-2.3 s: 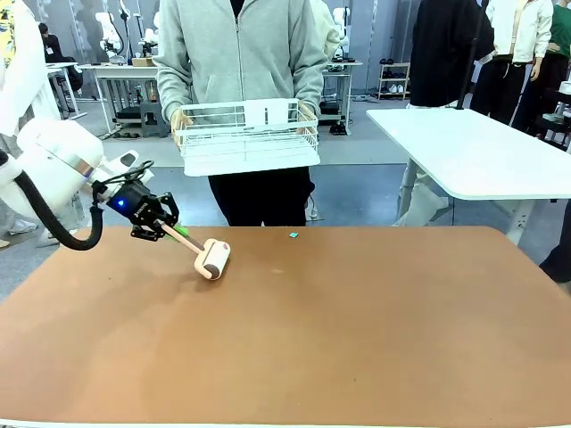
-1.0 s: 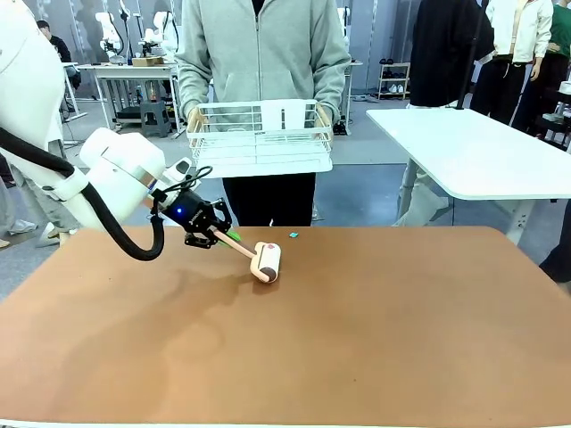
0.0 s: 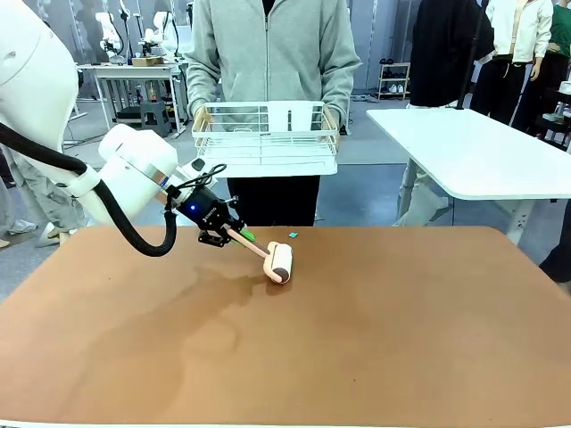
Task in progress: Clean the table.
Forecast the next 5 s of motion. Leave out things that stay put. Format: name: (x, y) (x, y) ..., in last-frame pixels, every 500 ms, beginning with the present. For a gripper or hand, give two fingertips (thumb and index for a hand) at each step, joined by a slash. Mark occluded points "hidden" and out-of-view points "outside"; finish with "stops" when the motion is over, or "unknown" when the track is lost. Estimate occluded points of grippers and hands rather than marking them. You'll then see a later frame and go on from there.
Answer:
pink lint roller: (269, 256) (254, 254) (224, 236) (194, 220) (187, 216) (183, 213) (182, 213) (181, 212) (185, 213) (199, 220) (220, 227)
white wire dish rack: (266, 139) (267, 140) (268, 140) (267, 139) (265, 139) (263, 139) (261, 140) (258, 140) (257, 141) stops
hand on the right: (324, 115)/(329, 140) (325, 116)/(331, 141) (326, 117)/(332, 142) (325, 118)/(331, 143) (323, 118)/(330, 143) (320, 118)/(328, 144) (318, 119)/(326, 146) (316, 121)/(324, 148) (315, 122)/(323, 150) (313, 123)/(321, 150) (310, 123)/(319, 150)
robot's left gripper: (252, 240)/(246, 246) (239, 237)/(234, 243) (209, 215)/(204, 221) (175, 202)/(170, 207) (163, 194)/(159, 200) (166, 196)/(161, 201) (166, 195)/(162, 201) (164, 194)/(160, 200) (165, 195)/(162, 201) (183, 204)/(179, 210) (204, 213)/(201, 218)

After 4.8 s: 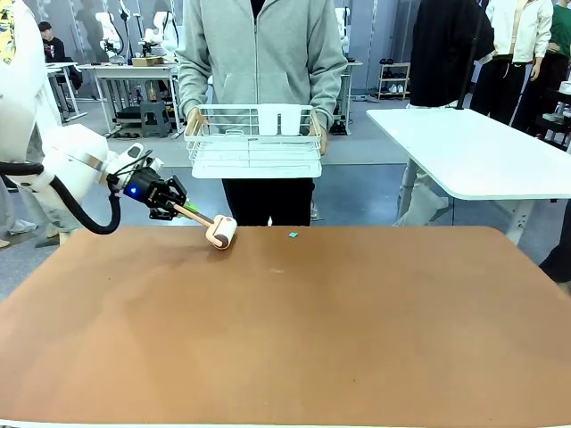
pink lint roller: (212, 226) (231, 229) (249, 231) (265, 232) (277, 233) (286, 234) (289, 234) (292, 234) (269, 222) (231, 215) (160, 224)
white wire dish rack: (254, 142) (252, 142) (249, 142) (247, 143) (249, 143) (252, 145) (259, 146) (265, 148) (272, 150) (277, 150) (285, 150)
hand on the left: (205, 122)/(194, 144) (202, 122)/(192, 144) (200, 122)/(189, 144) (198, 122)/(187, 144) (198, 123)/(188, 146) (201, 124)/(191, 147) (207, 125)/(197, 148) (212, 126)/(203, 149) (218, 128)/(209, 150) (221, 128)/(211, 150) (230, 127)/(221, 149)
hand on the right: (311, 123)/(320, 150) (309, 123)/(317, 150) (306, 124)/(314, 150) (304, 124)/(312, 150) (305, 124)/(314, 150) (309, 125)/(317, 151) (316, 126)/(323, 152) (322, 127)/(330, 153) (330, 129)/(337, 155) (336, 129)/(343, 156) (345, 130)/(351, 156)
robot's left gripper: (196, 212)/(193, 217) (220, 213)/(217, 219) (239, 218)/(235, 223) (247, 220)/(243, 226) (257, 224)/(255, 227) (271, 225)/(267, 231) (275, 227)/(273, 229) (275, 222)/(271, 227) (250, 206)/(246, 212) (210, 195)/(205, 201) (150, 199)/(143, 203)

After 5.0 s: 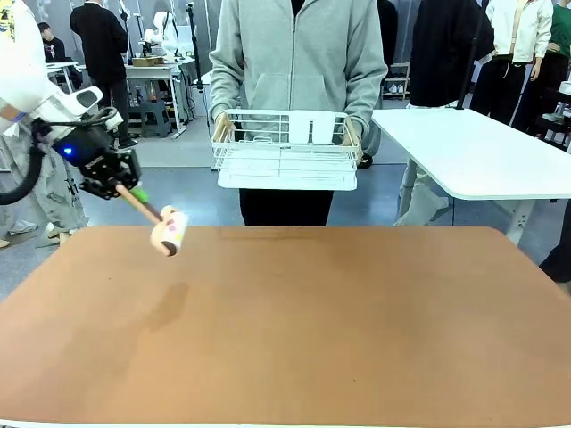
pink lint roller: (160, 224) (126, 232) stops
white wire dish rack: (285, 150) (293, 149) (290, 150) (279, 153) (262, 158) (264, 180) (279, 223) (278, 242) stops
hand on the left: (230, 127)/(221, 149) (238, 127)/(228, 149) (237, 127)/(226, 150) (224, 130)/(213, 153) (200, 135)/(192, 159) (195, 152)/(187, 175) (200, 179)/(194, 204) (200, 199)/(191, 222) (204, 200)/(198, 217) (229, 205)/(222, 220) (226, 205)/(218, 217)
hand on the right: (345, 130)/(351, 156) (352, 130)/(357, 156) (350, 132)/(355, 158) (339, 132)/(346, 159) (323, 133)/(330, 158) (329, 146)/(337, 172) (355, 182)/(363, 209) (365, 205)/(377, 235) (349, 203)/(350, 222) (339, 202)/(342, 220) (321, 199)/(325, 217)
robot's left gripper: (150, 199)/(143, 203) (109, 212)/(100, 214) stops

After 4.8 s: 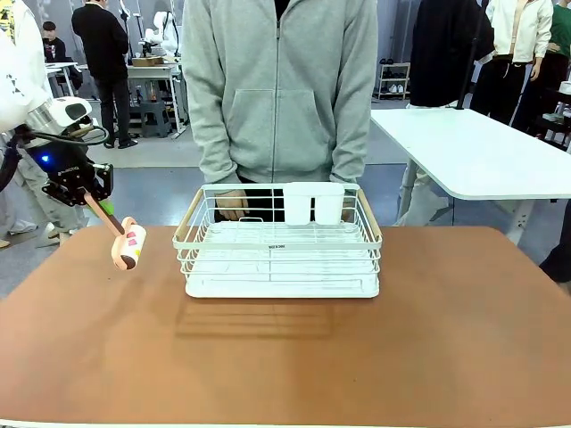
pink lint roller: (121, 235) (125, 229) (127, 220) (129, 213) (125, 221) (122, 237) (121, 241) (120, 244) (120, 247) stops
blue paper scrap: hidden hidden hidden (113, 218) (108, 228) (106, 240) hidden hidden hidden (105, 242) (105, 242)
hand on the left: (246, 208)/(237, 220) (196, 200)/(189, 211) (199, 198)/(191, 209) (204, 196)/(196, 208) (220, 195)/(213, 208) (229, 194)/(223, 207) (231, 193)/(225, 207) (229, 193)/(224, 207) (228, 193)/(223, 207) stops
hand on the right: (332, 202)/(337, 219) (304, 195)/(308, 213) (303, 194)/(306, 212) (305, 193)/(308, 210) (319, 192)/(323, 210) (327, 193)/(331, 211) stops
robot's left gripper: (110, 212)/(101, 214) (112, 208)/(102, 211) (115, 189)/(109, 196) (113, 199)/(109, 207) (108, 208)/(106, 215) (104, 224)/(100, 234) (105, 225)/(93, 252) (98, 235)/(77, 269) (91, 235)/(65, 268) stops

